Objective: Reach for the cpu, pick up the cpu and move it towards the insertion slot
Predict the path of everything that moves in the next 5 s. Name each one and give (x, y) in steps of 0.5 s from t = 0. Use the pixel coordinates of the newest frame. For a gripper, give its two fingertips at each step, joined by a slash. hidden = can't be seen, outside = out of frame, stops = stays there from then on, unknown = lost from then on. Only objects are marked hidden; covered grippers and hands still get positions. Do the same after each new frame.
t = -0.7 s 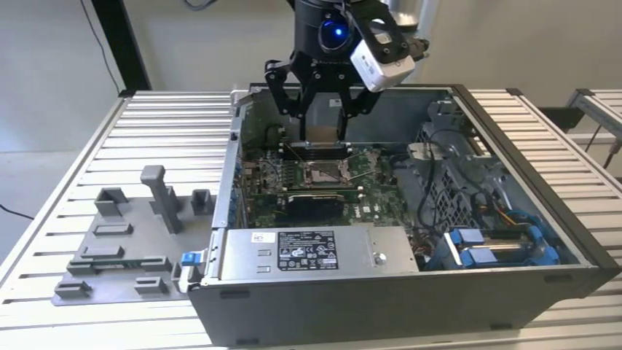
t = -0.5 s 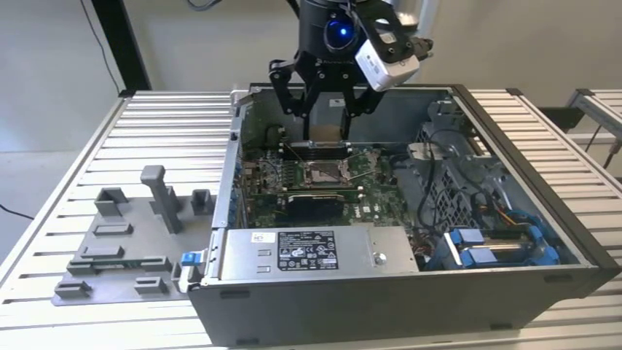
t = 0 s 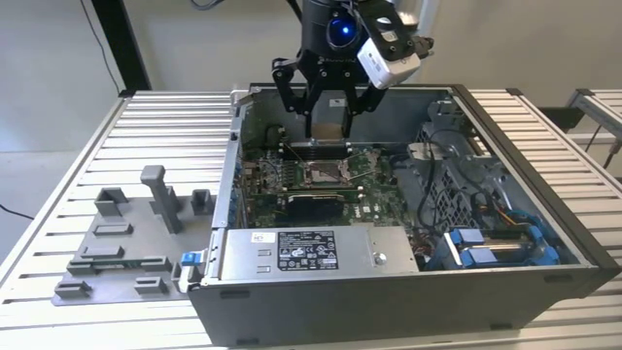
square CPU chip: (327, 131) (327, 128) (327, 125) (328, 121) (329, 117) (329, 114) (330, 111) (330, 108) (331, 105) stops
gripper: (331, 133)/(331, 133) (331, 129)/(331, 129) (331, 126)/(331, 126) (332, 122)/(332, 122) (333, 119)/(333, 119) (333, 116)/(333, 116) (334, 113)/(334, 113) (335, 109)/(335, 109) (335, 106)/(335, 106) stops

